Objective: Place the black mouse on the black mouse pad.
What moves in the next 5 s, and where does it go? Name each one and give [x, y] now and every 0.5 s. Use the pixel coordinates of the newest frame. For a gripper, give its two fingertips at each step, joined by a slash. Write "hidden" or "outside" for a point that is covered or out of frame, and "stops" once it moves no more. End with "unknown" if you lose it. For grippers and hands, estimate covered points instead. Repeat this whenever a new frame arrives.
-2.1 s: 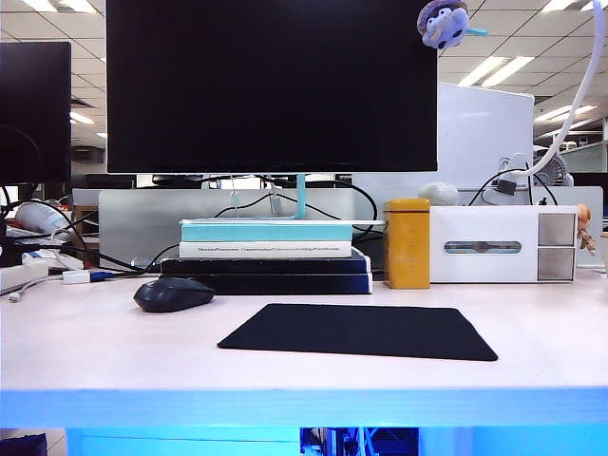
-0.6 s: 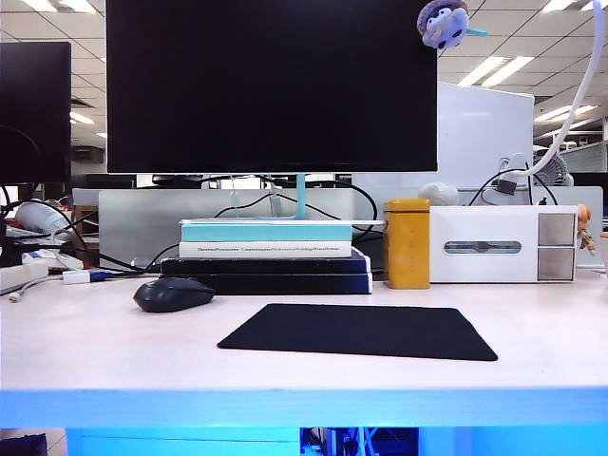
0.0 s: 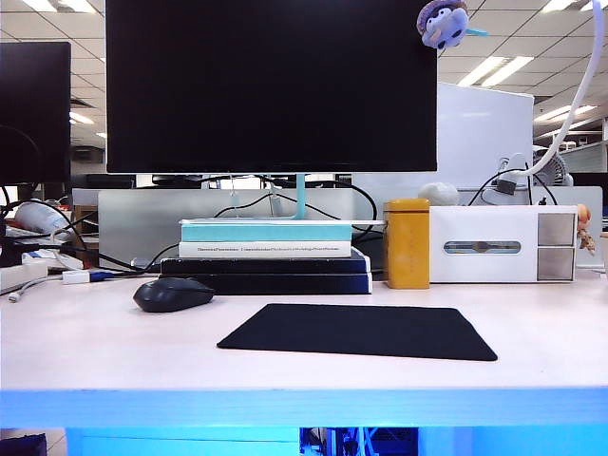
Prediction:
black computer mouse: [174, 294] [174, 294] [173, 294] [167, 295] [147, 296] [131, 297] [128, 297] [126, 298] stops
robot's left gripper: outside outside outside outside outside outside [41, 217]/[42, 216] [105, 209]/[112, 206] [92, 239]/[130, 228] [98, 294]/[157, 276] [101, 272]/[159, 262]
robot's right gripper: outside outside outside outside [554, 147]/[554, 147] [393, 66]/[393, 66] [355, 63]/[355, 63] [338, 87]/[338, 87] [328, 74]/[331, 76] stops

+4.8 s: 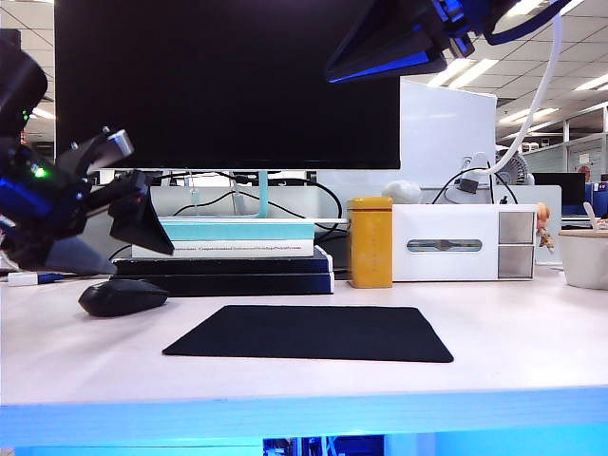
black computer mouse: [123, 298] [123, 298] [127, 298] [129, 298] [134, 299] [140, 299] [145, 297] [150, 293] [161, 266] [219, 265] [264, 269]
robot's left gripper: [114, 270]/[170, 253] [92, 274]/[151, 269] [98, 286]/[156, 282] [101, 298]/[159, 295] [109, 296]/[164, 292] [119, 295]/[155, 293] [122, 294]/[158, 290] [128, 292]/[163, 288] [142, 260]/[176, 254] [200, 261]/[233, 255] [247, 263]/[281, 255]
robot's right gripper: [328, 74]/[331, 76] [328, 74]/[330, 76] [325, 71]/[328, 73] [325, 71]/[328, 73] [325, 71]/[328, 73] [325, 71]/[328, 73] [325, 71]/[327, 73] [326, 71]/[328, 73] [343, 101]/[346, 102] [384, 116]/[385, 117] [439, 143]/[439, 143]

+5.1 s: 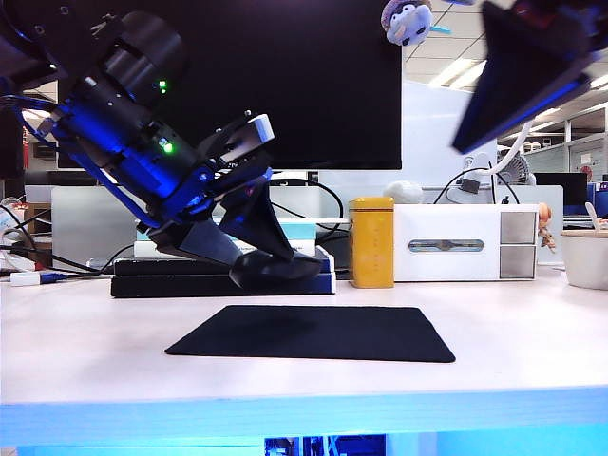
black computer mouse: [275, 270] [281, 295] [288, 308] [297, 313] stops
robot's left gripper: [253, 266]/[288, 258] [264, 278]/[301, 272] [263, 308]/[300, 305] [273, 315]/[310, 311] [263, 325]/[322, 316] [265, 233]/[322, 213] [142, 50]/[207, 30] [22, 43]/[96, 22] outside/[33, 100] outside/[26, 121] outside/[9, 179]
robot's right gripper: [460, 143]/[461, 143] [497, 144]/[498, 144] [489, 138]/[490, 139] [489, 138]/[490, 138] [489, 138]/[490, 139] [485, 135]/[486, 135] outside outside outside [569, 88]/[569, 88] [580, 168]/[580, 168]

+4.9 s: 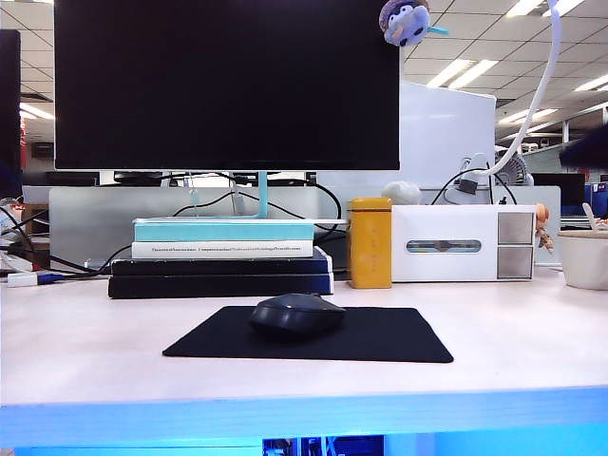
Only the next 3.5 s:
robot's left gripper: outside/[13, 179] outside outside/[57, 213] outside outside outside outside outside
robot's right gripper: [571, 160]/[571, 160] outside outside outside [606, 193]/[606, 193] outside outside outside

